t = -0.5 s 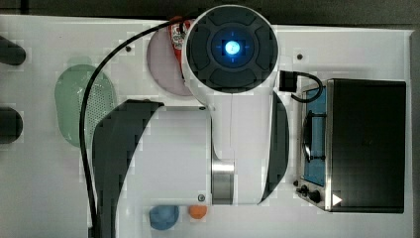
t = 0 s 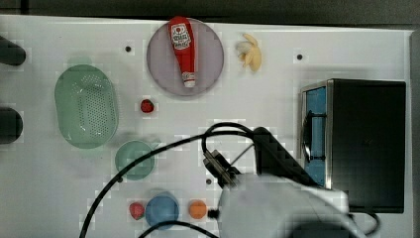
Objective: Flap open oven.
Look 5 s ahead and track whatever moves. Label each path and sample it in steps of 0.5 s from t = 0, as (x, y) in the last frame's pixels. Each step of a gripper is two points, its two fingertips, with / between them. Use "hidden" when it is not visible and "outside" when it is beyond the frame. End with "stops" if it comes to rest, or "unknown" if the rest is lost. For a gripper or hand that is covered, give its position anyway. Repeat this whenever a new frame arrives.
blue oven door with black handle: (315, 136) (315, 136) (315, 136) (315, 136) (315, 136) (315, 136) (315, 136) (308, 136) (296, 136) (288, 135) (282, 134)
gripper: (258, 208)/(224, 168) (254, 190)/(237, 170) (269, 179)/(257, 167) (315, 158)/(301, 152) (346, 138)/(334, 136) (333, 138)/(322, 138) (330, 142)/(318, 141) (327, 137)/(316, 138) (303, 133)/(293, 133) (262, 136)/(254, 137) (254, 140)/(249, 142)

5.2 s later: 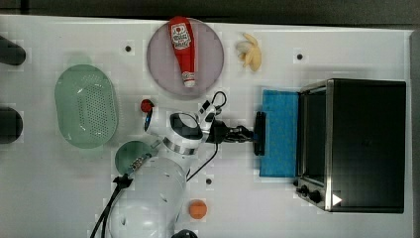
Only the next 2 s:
gripper: (255, 138)/(249, 140) (253, 134)/(247, 134) (232, 117)/(225, 114) (231, 99)/(222, 92) (240, 115)/(231, 105)

